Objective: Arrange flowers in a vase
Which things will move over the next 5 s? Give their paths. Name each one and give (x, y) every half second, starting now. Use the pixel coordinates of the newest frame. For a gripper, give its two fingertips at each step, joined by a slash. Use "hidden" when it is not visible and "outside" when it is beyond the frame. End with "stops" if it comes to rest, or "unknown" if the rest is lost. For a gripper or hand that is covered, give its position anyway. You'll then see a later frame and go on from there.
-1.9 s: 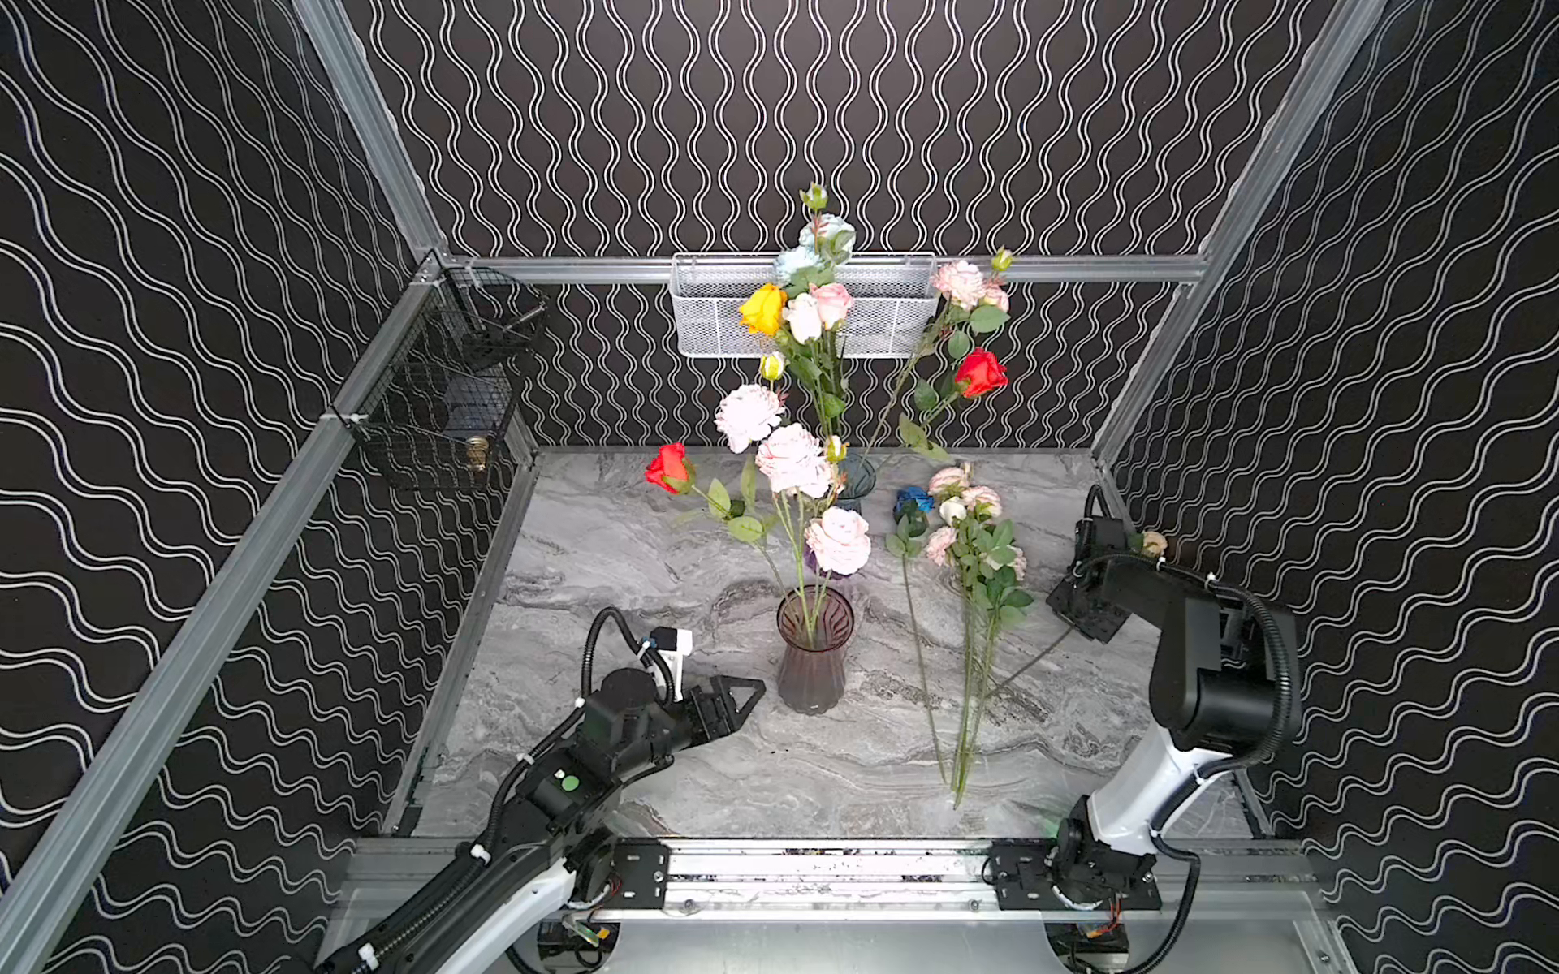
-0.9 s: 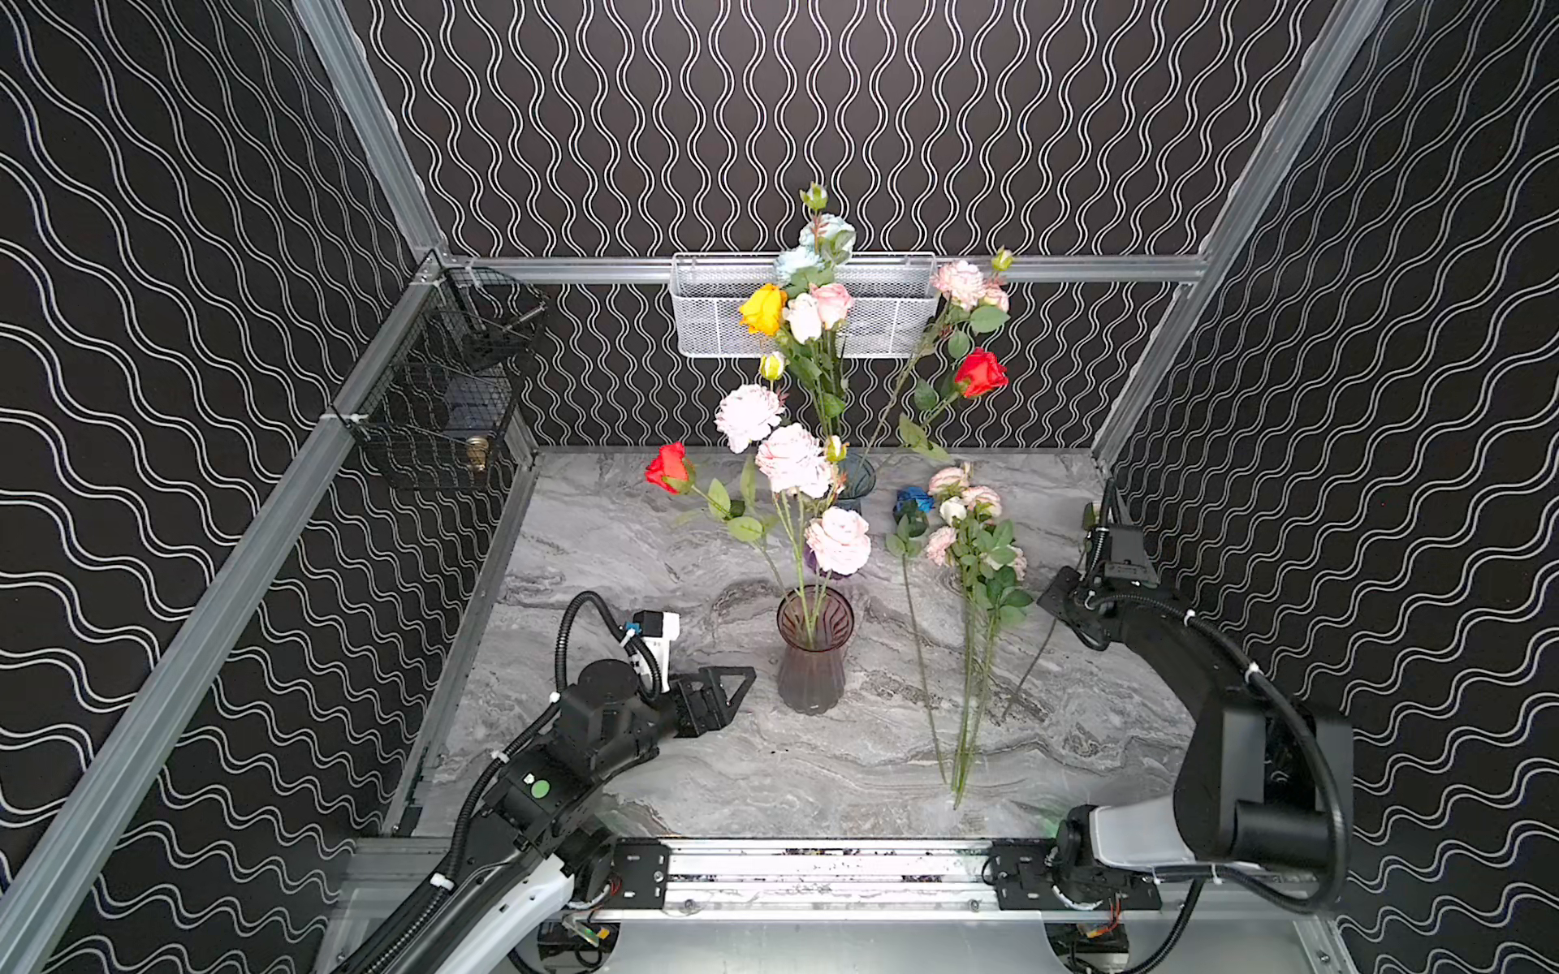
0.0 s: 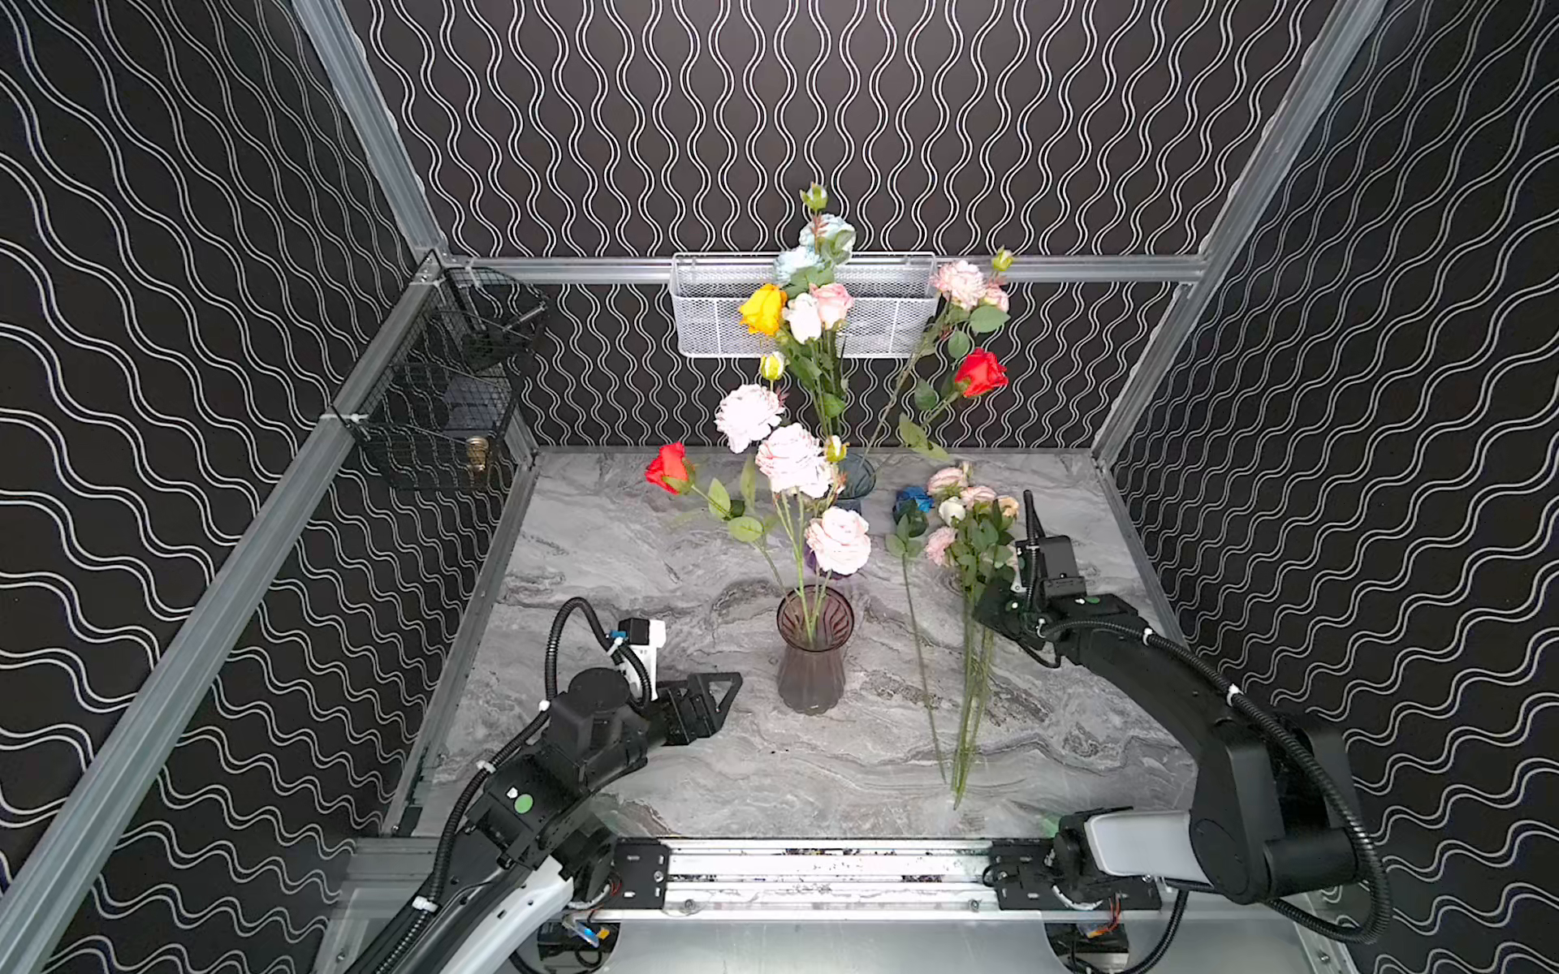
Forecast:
cream rose: (991, 621) (972, 623) (957, 628) (959, 627) (963, 619) (993, 583) (1000, 535) (956, 485) (911, 434) (863, 425) (808, 478)
robot's left gripper: (698, 684)/(740, 679) (701, 684)/(744, 679) (704, 683)/(745, 678) (701, 682)/(742, 677) (694, 682)/(737, 677) (694, 671)/(738, 666) (673, 649)/(720, 646) (606, 660)/(661, 640) (616, 659)/(660, 632) (674, 652)/(711, 634) (674, 652)/(714, 636)
robot's right gripper: (986, 610)/(986, 610) (968, 623)/(968, 623) (950, 620)/(965, 627) (953, 617)/(962, 621) (966, 611)/(967, 611) (988, 582)/(989, 583) (1010, 553)/(1011, 553) (1014, 499)/(1015, 499) (929, 454)/(930, 453) (826, 481)/(828, 480) (806, 539)/(823, 526)

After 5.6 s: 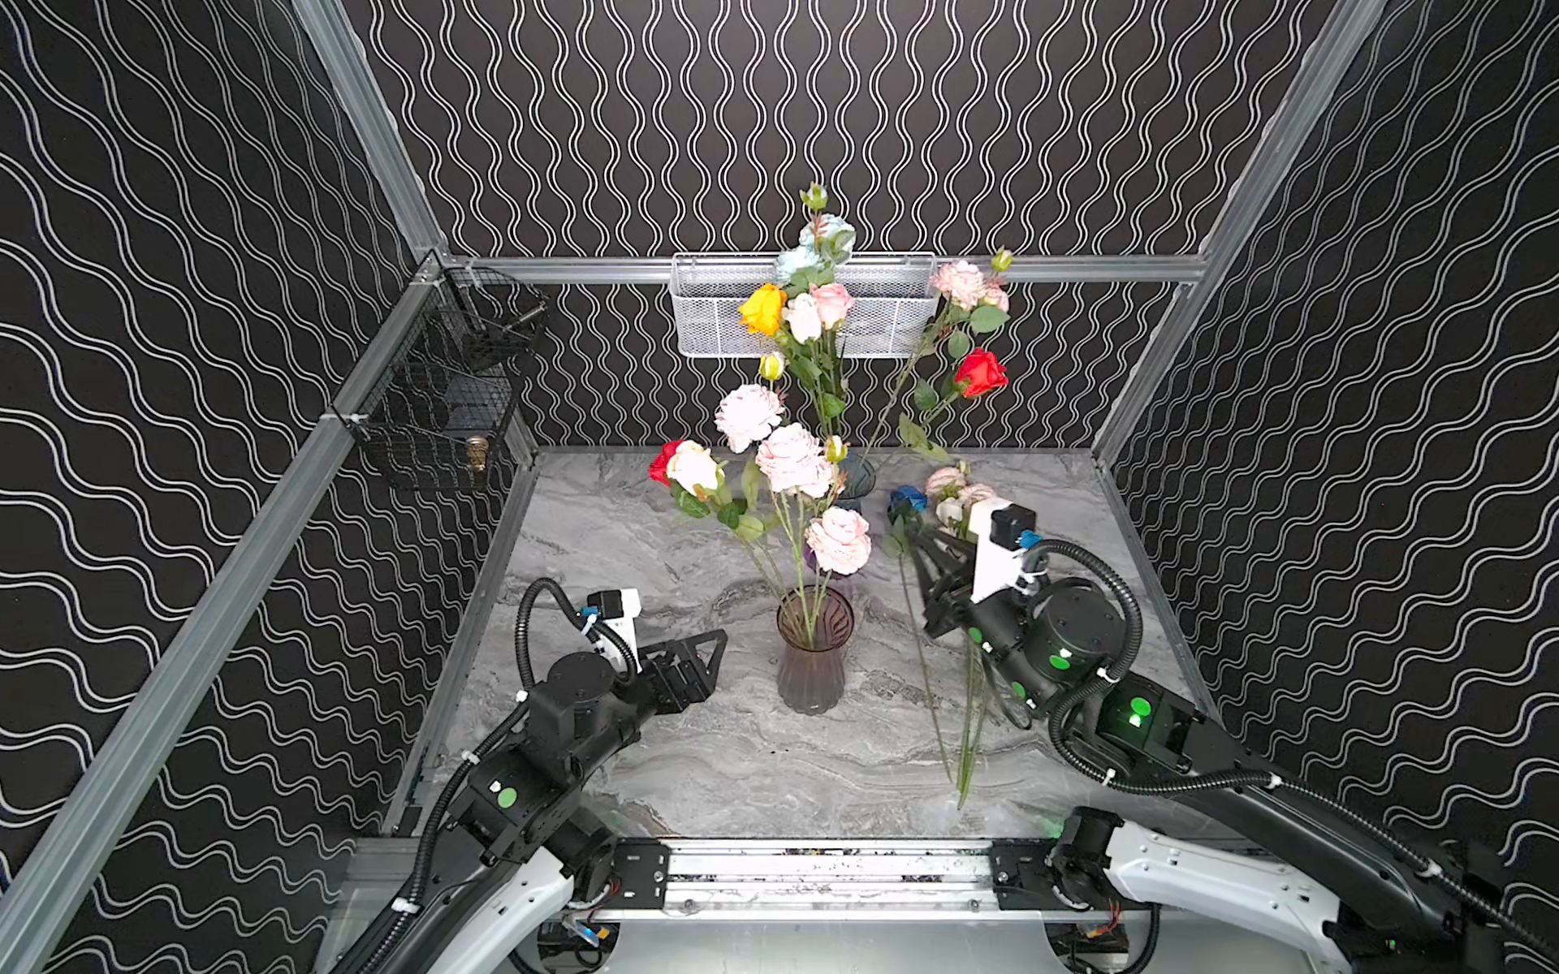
blue rose: (916, 623) (916, 623) (916, 623) (918, 618) (928, 599) (941, 582) (976, 556) (1007, 507) (1018, 428) (900, 372) (811, 446)
robot's left gripper: (676, 644)/(724, 635) (663, 679)/(712, 664) (672, 694)/(720, 680) (675, 689)/(722, 675) (662, 682)/(711, 667) (655, 674)/(705, 657) (652, 669)/(704, 654) (659, 674)/(705, 661) (688, 662)/(727, 653) stops
robot's right gripper: (911, 534)/(924, 529) (932, 577)/(947, 580) (903, 612)/(917, 614) (916, 619)/(917, 619) (919, 587)/(920, 587) (933, 580)/(933, 580) (959, 567)/(960, 568) (994, 554)/(994, 554) (962, 505)/(963, 505) (863, 452)/(863, 451) (810, 522)/(812, 520)

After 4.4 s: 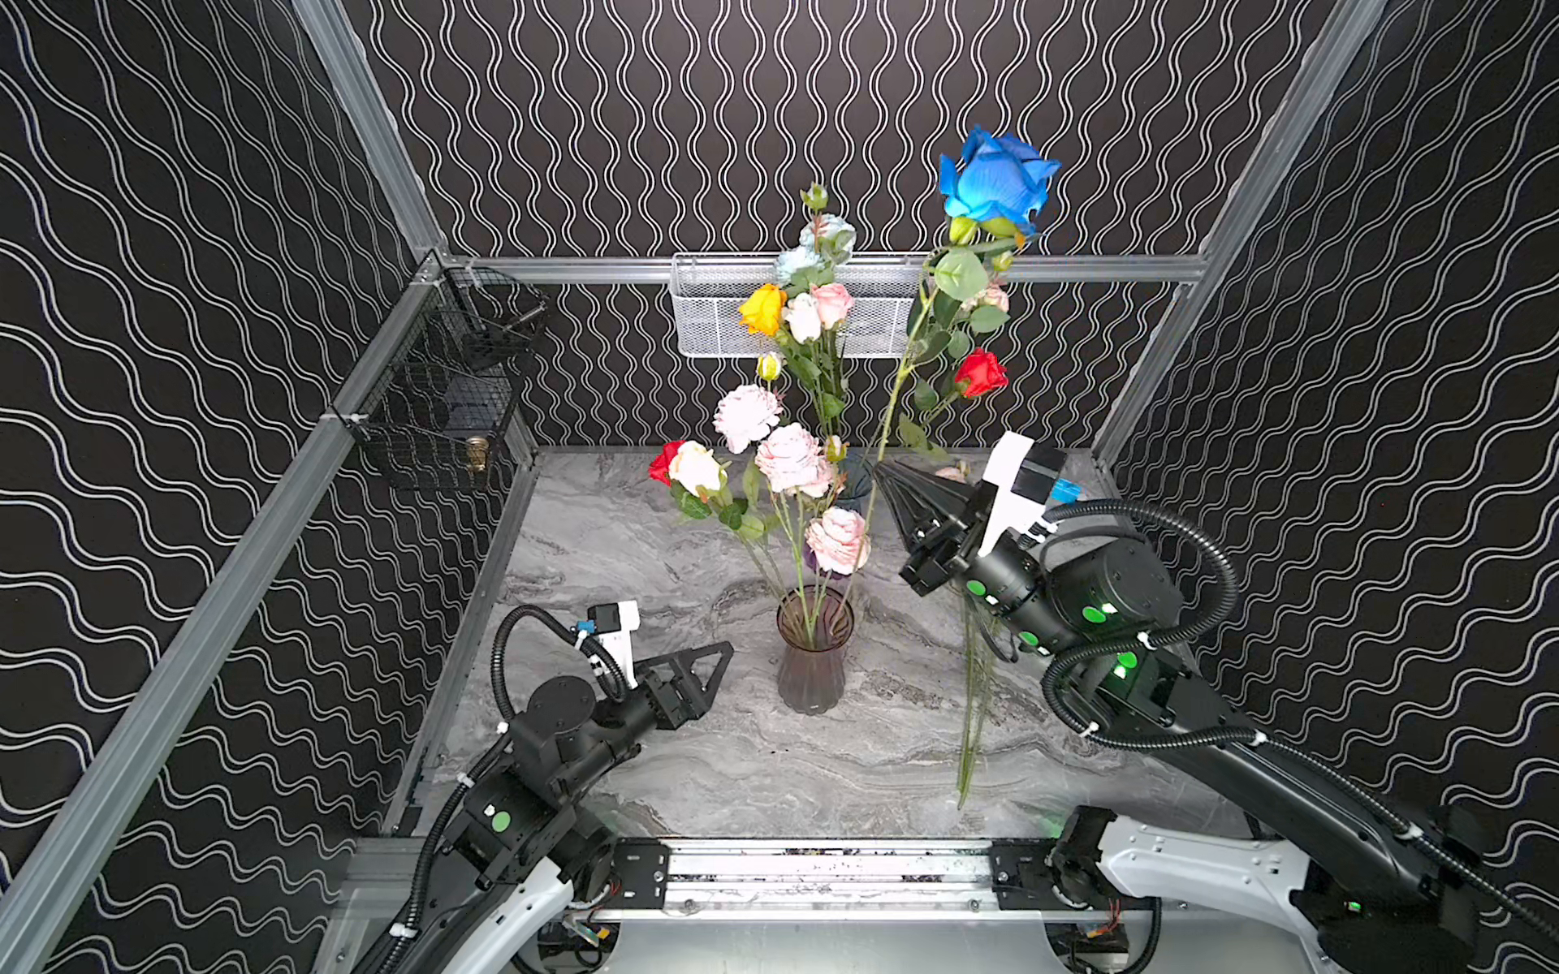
blue rose: (921, 358) (822, 429) (770, 506) stops
pale pink peony spray with white bud: (982, 621) (982, 621) (982, 621) (982, 621) (982, 621) (984, 617) (987, 614) (1001, 593) (991, 591) (1025, 531) (1081, 462)
pink peony spray with yellow-pink bud: (972, 604) (972, 604) (972, 604) (972, 604) (972, 604) (973, 601) (974, 599) (974, 581) (939, 581) stops
robot's left gripper: (694, 652)/(730, 647) (684, 656)/(721, 652) (691, 658)/(730, 651) (696, 660)/(736, 654) (722, 693)/(756, 681) (740, 698)/(767, 686) (736, 690)/(763, 679) (732, 686)/(761, 677) (722, 680)/(753, 674) (702, 674)/(738, 671) (622, 670)/(666, 655)
robot's right gripper: (878, 464)/(879, 463) (816, 508)/(817, 507) (805, 544)/(821, 531) (864, 545)/(881, 533) (998, 583)/(999, 583) (983, 639)/(1001, 648) (998, 638)/(1001, 639) (1012, 591)/(1015, 592) (997, 576)/(1000, 577) (1016, 563)/(1019, 564) (1053, 533)/(1055, 533)

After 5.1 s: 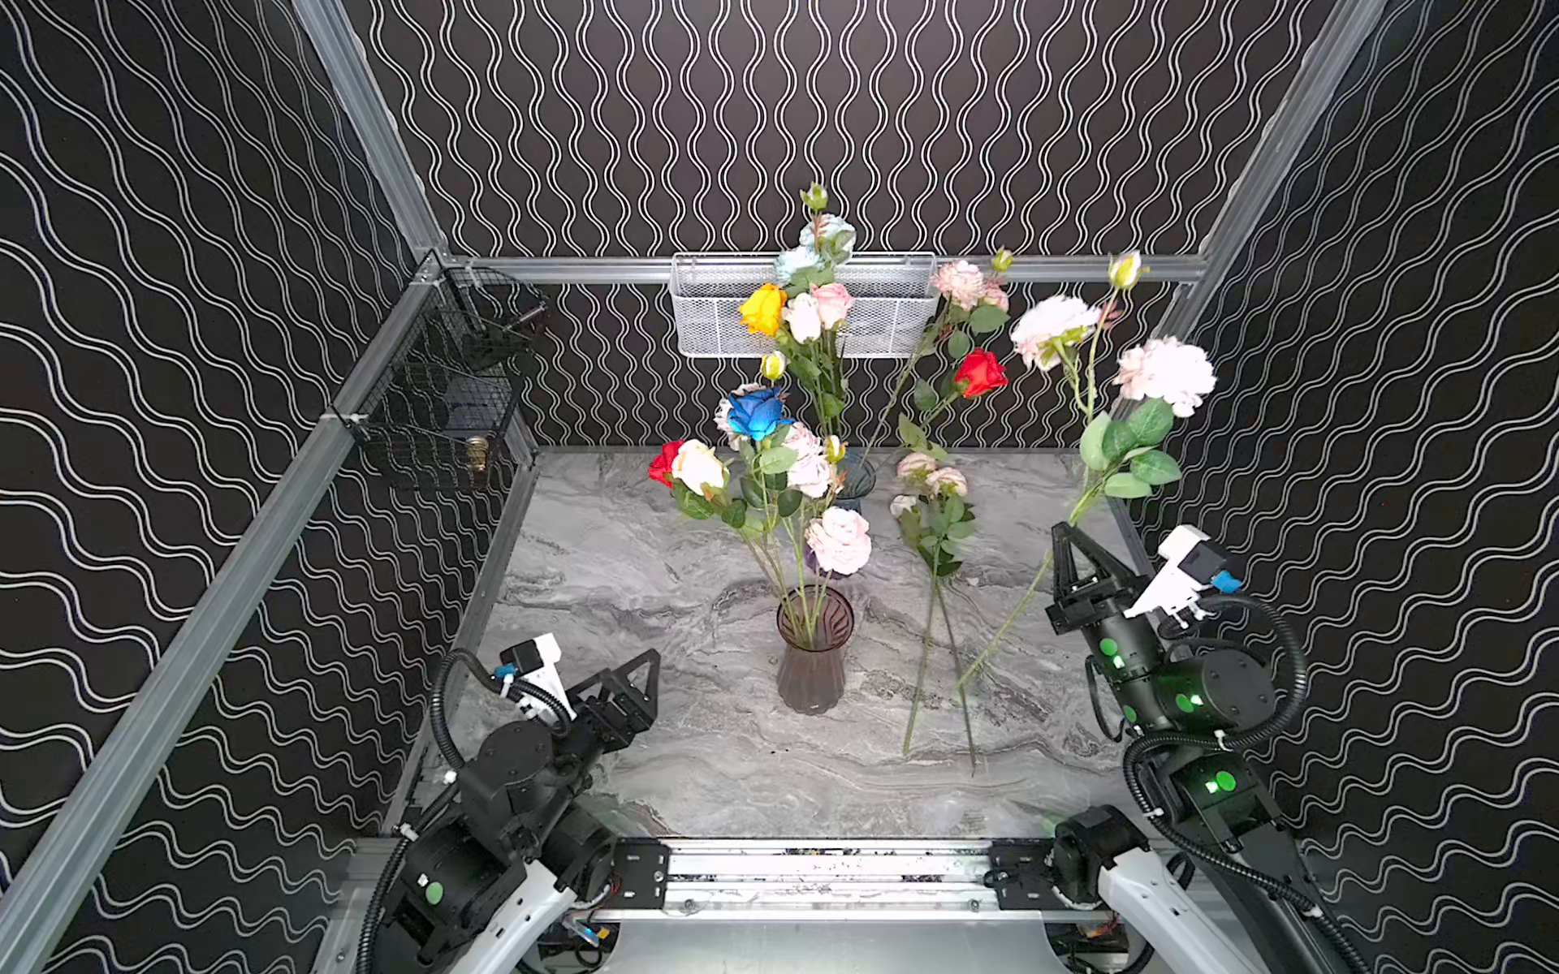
pale pink peony spray with white bud: (1089, 453) (1021, 406) (900, 399) (816, 409) (808, 453) (821, 501) (837, 516) (854, 523) (873, 528) (893, 528) (894, 532)
robot's left gripper: (611, 672)/(657, 654) (581, 673)/(633, 646) (578, 682)/(632, 654) (591, 680)/(643, 653) (602, 679)/(653, 653) (604, 678)/(656, 654) (622, 671)/(674, 651) (635, 667)/(688, 651) (641, 669)/(693, 654) (651, 663)/(701, 650) (651, 658)/(702, 647)
robot's right gripper: (1057, 524)/(1059, 524) (1022, 466)/(1023, 465) (905, 461)/(906, 458) (827, 490)/(828, 487) (814, 544)/(818, 540) (821, 551)/(834, 539) (828, 560)/(847, 544) (835, 561)/(859, 543) (804, 588)/(827, 569) (825, 587)/(846, 566) (868, 574)/(885, 557)

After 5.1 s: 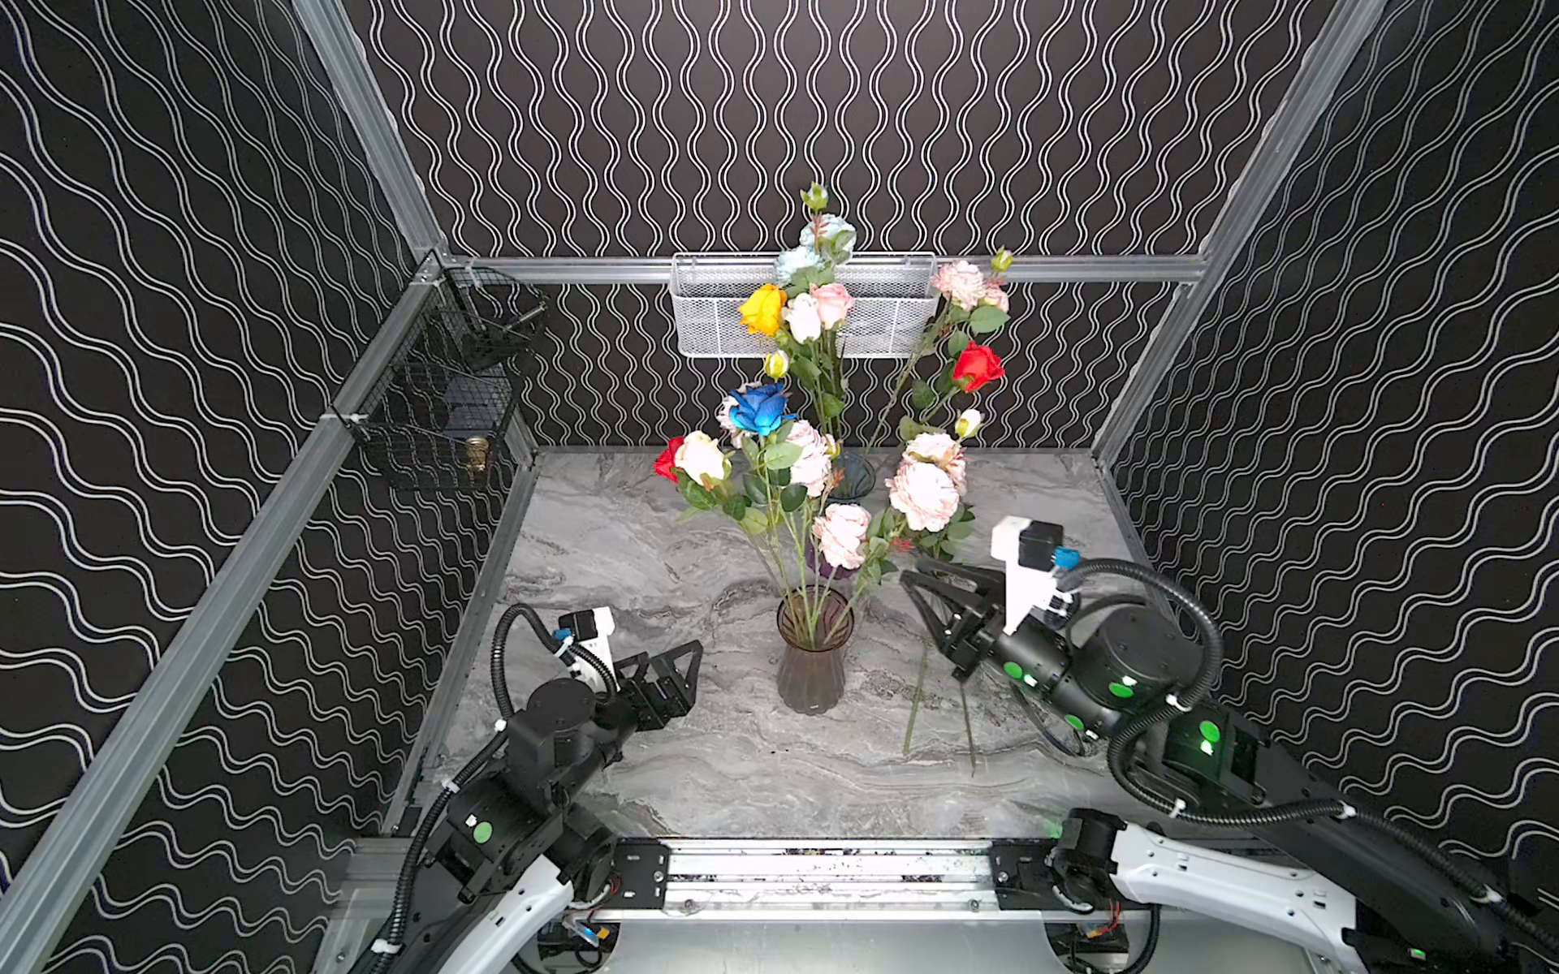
pink peony spray with yellow-pink bud: (933, 582) (933, 582) (933, 582) (933, 582) (945, 570) (1008, 525) (1088, 428) (1040, 309) (872, 319) (845, 394) (823, 452)
robot's left gripper: (649, 656)/(700, 646) (667, 657)/(715, 647) (705, 688)/(745, 674) (725, 679)/(758, 668) (706, 674)/(742, 665) (695, 672)/(735, 665) (672, 652)/(714, 649) (646, 637)/(692, 636) (638, 643)/(685, 642) (647, 645)/(695, 643) (660, 639)/(708, 637)
robot's right gripper: (905, 573)/(919, 562) (1012, 575)/(1018, 577) (937, 601)/(950, 608) (921, 610)/(935, 618) (941, 592)/(942, 592) (977, 585)/(978, 586) (1050, 546)/(1051, 546) (962, 509)/(962, 508) (854, 482)/(855, 480) (835, 550)/(837, 547) (831, 568)/(845, 554)

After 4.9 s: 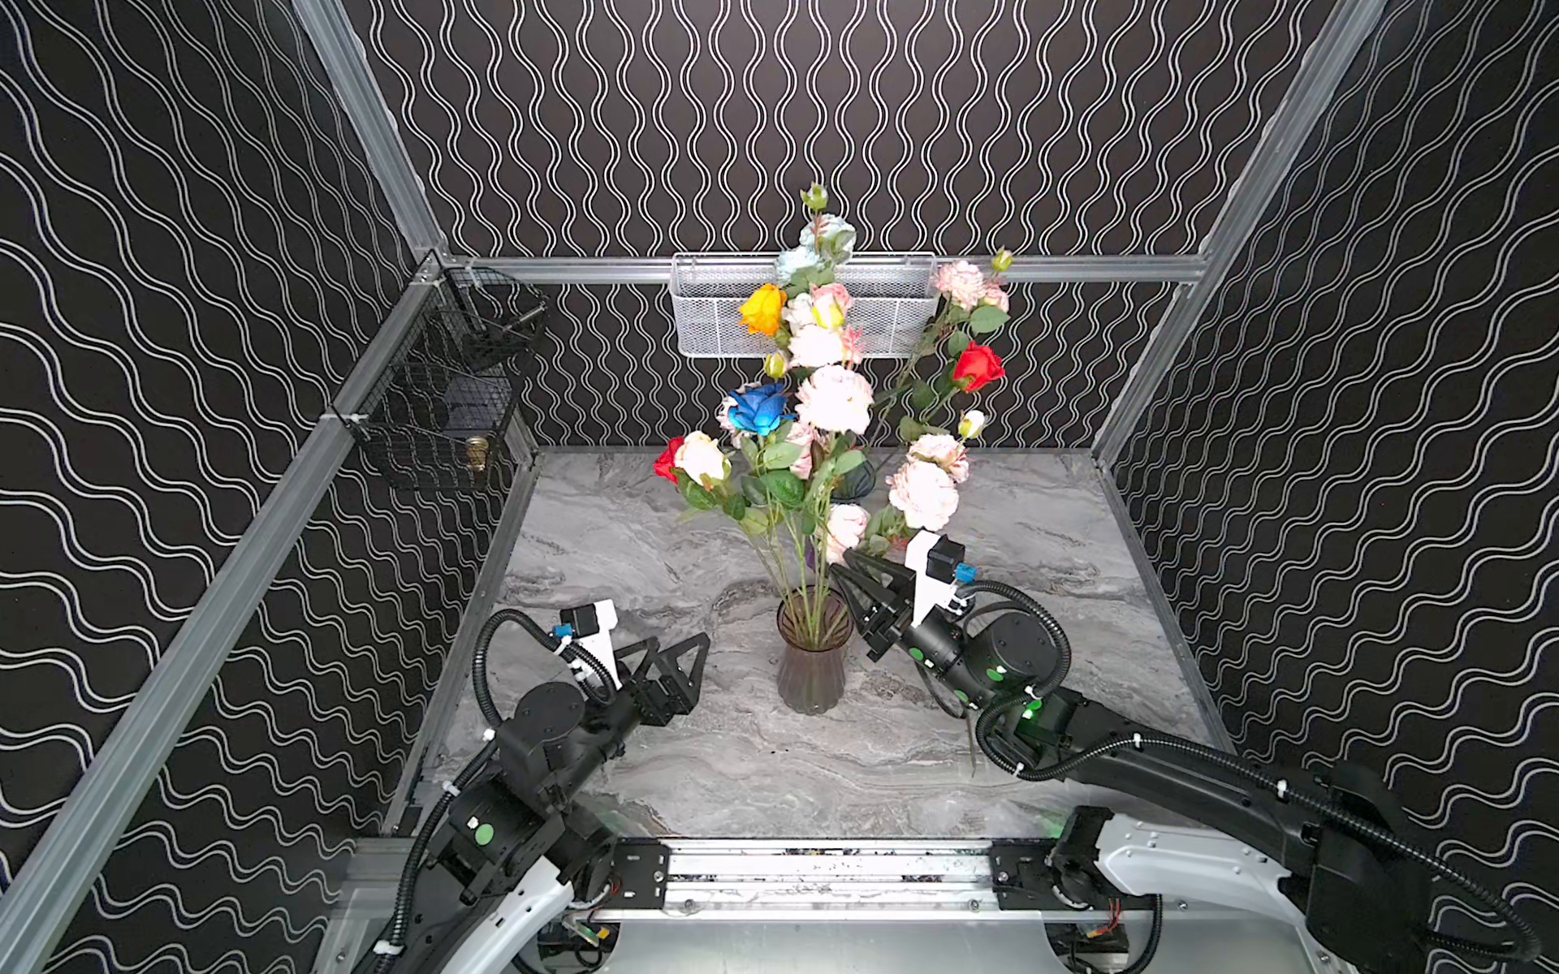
white rose: (945, 626) (945, 626) (945, 626) (946, 623) (947, 616) (977, 609) (1051, 495) (996, 445) (865, 441) (871, 522) (843, 541)
robot's left gripper: (658, 640)/(707, 638) (666, 638)/(714, 635) (668, 679)/(712, 661) (677, 690)/(721, 670) (680, 696)/(723, 676) (646, 668)/(693, 649) (600, 680)/(646, 650) (620, 697)/(665, 667) (615, 693)/(659, 663) (621, 686)/(666, 658) (646, 677)/(690, 651)
robot's right gripper: (832, 567)/(844, 555) (850, 564)/(864, 550) (988, 570)/(1007, 575) (932, 573)/(954, 581) (943, 596)/(945, 596) (980, 583)/(982, 583) (1076, 507)/(1078, 507) (991, 430)/(992, 429) (866, 455)/(868, 454) (820, 541)/(843, 523) (809, 543)/(812, 540)

